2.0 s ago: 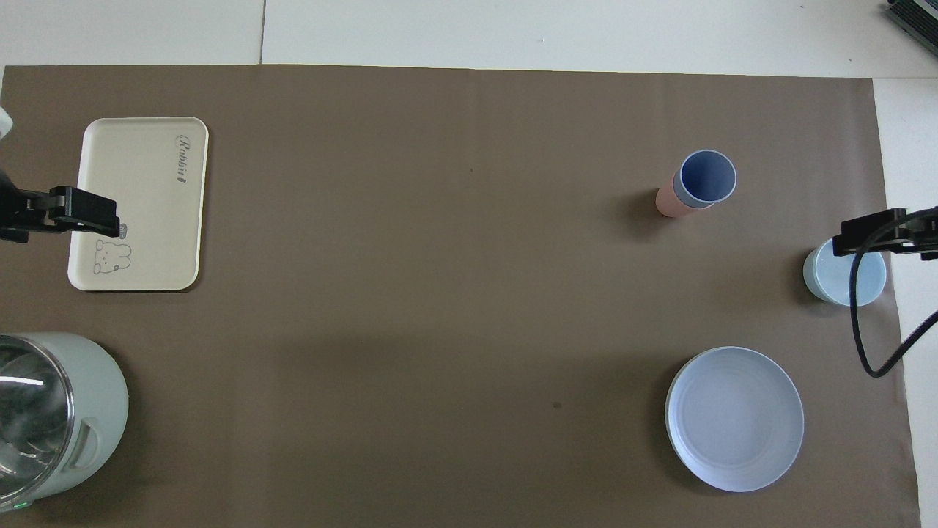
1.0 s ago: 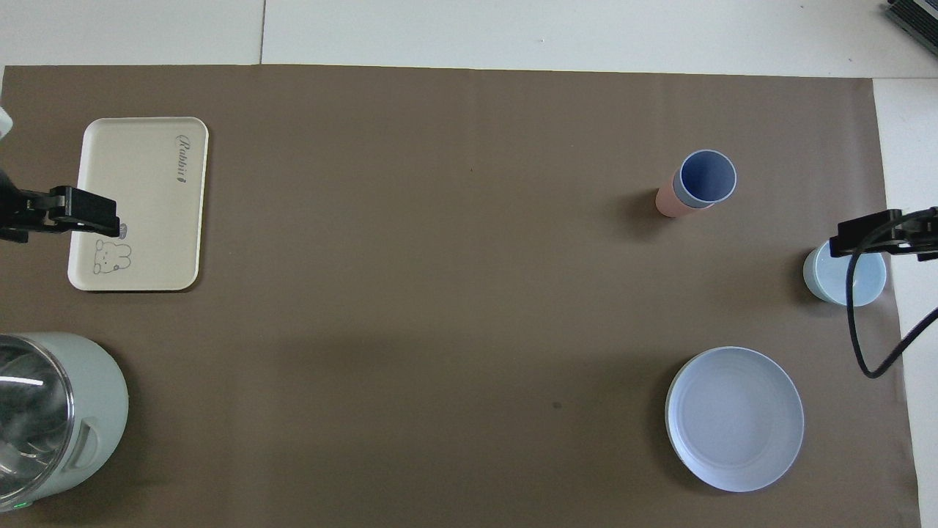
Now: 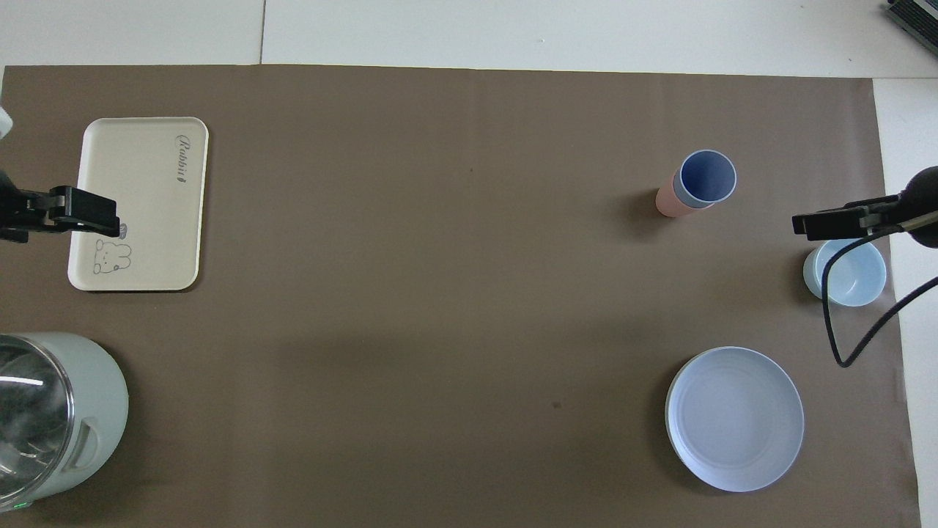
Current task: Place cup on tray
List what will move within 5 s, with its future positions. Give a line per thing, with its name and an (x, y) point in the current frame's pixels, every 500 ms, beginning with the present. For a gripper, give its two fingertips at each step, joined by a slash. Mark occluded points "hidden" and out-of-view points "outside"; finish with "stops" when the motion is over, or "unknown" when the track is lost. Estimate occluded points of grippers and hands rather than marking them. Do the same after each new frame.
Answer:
blue ribbed cup: (699, 182) (699, 182) (699, 182) (699, 182) (699, 182) (699, 182) (699, 182) (698, 182) (700, 176) (693, 143) (683, 133)
pink cup: (689, 189) (689, 189) (689, 189) (689, 189) (689, 189) (689, 189) (689, 189) (688, 189) (690, 183) (684, 157) (678, 155)
robot's right gripper: (865, 206)/(798, 222) (843, 177)/(798, 213) (792, 169)/(762, 208) (756, 183)/(731, 222) (726, 187)/(701, 224) (710, 179)/(684, 218) (705, 175)/(678, 213) (697, 172)/(669, 210) (696, 168)/(671, 201) (693, 139)/(663, 171) (690, 136)/(655, 165)

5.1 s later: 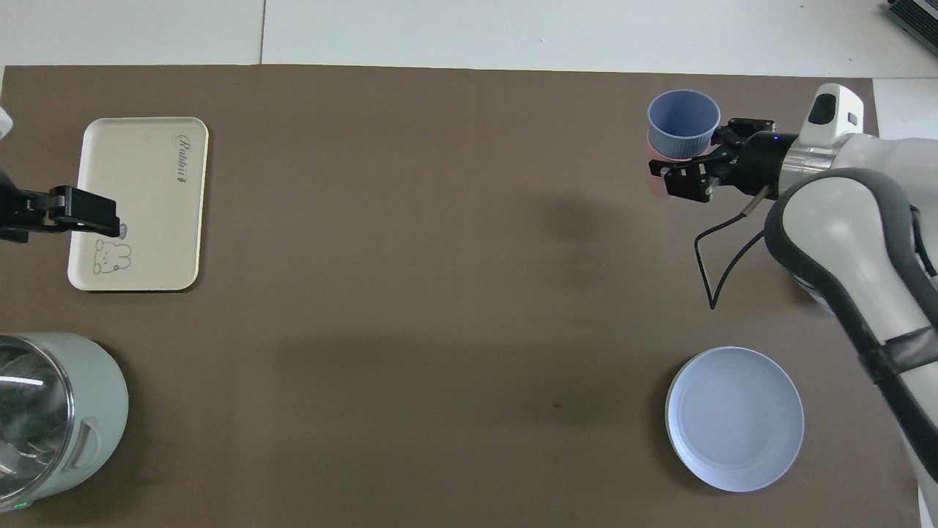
blue ribbed cup: (682, 132) (620, 140) (552, 165) (506, 190) (487, 202) (488, 202) (488, 199) (489, 196) (460, 164) (338, 115) (176, 112)
pink cup: (677, 155) (624, 168) (563, 193) (520, 215) (501, 226) (501, 225) (502, 224) (502, 222) (503, 223) (512, 216) (569, 176)
robot's left gripper: (109, 226)/(23, 232) (128, 233)/(41, 237) (190, 249)/(118, 255) (331, 161)/(285, 200) (452, 131)/(412, 172) (461, 167)/(423, 199) (484, 205)/(462, 220) (466, 208)/(463, 210) (446, 179)/(443, 182) (295, 115)/(293, 118) (130, 100)/(127, 102)
robot's right gripper: (688, 135)/(652, 165) (638, 148)/(596, 175) (582, 174)/(534, 200) (541, 198)/(494, 224) (525, 209)/(478, 235) (526, 208)/(480, 235) (527, 208)/(480, 234) (529, 207)/(483, 233) (530, 203)/(483, 228) (530, 203)/(483, 229) (601, 151)/(552, 178)

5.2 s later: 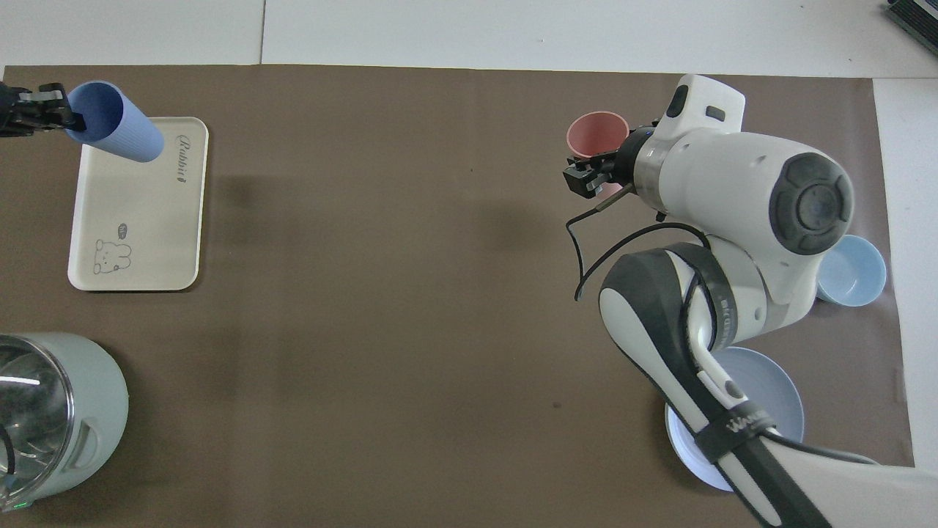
blue ribbed cup: (114, 122) (68, 188) (91, 199) (98, 203) stops
pink cup: (602, 153) (682, 126) (698, 133) (706, 151) (705, 170) (700, 182) stops
robot's left gripper: (78, 120)/(75, 121) (29, 187)/(25, 187) (55, 197)/(52, 198) (68, 189)/(32, 197) (56, 171)/(4, 179) (148, 175)/(83, 179) (130, 215)/(47, 216) (139, 241)/(53, 238) (129, 234)/(43, 233) (120, 233)/(34, 234) (122, 232)/(36, 232)
robot's right gripper: (622, 134)/(574, 161) (698, 107)/(656, 134) (712, 119)/(676, 144) (715, 139)/(681, 166) (716, 155)/(685, 184) (713, 165)/(683, 193) (714, 169)/(681, 201) (725, 147)/(684, 181) (732, 143)/(689, 176) (755, 133)/(708, 168) (807, 168)/(749, 194)

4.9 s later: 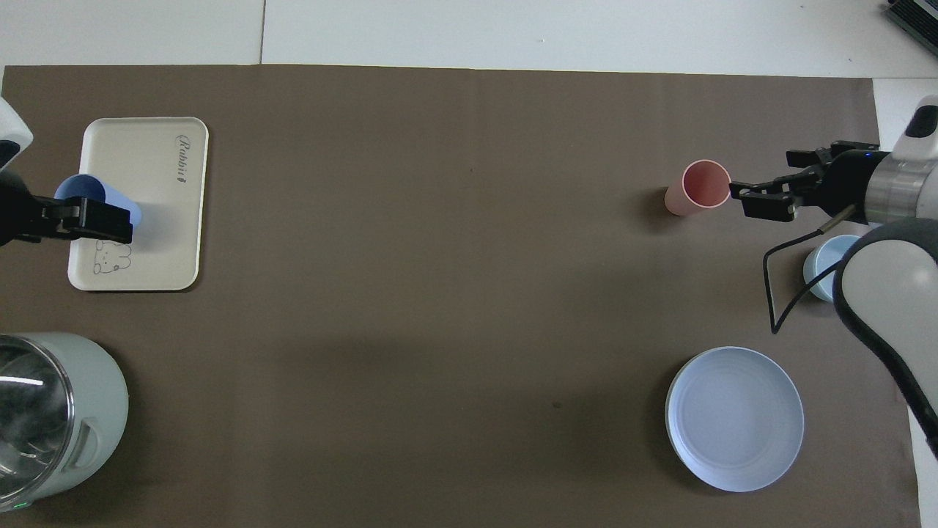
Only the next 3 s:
robot's right gripper: (789, 158)/(735, 187) (865, 201)/(794, 211) (914, 242)/(834, 239) (923, 244)/(843, 238) (933, 246)/(853, 240) (935, 248)/(855, 241) (927, 247)/(847, 241)

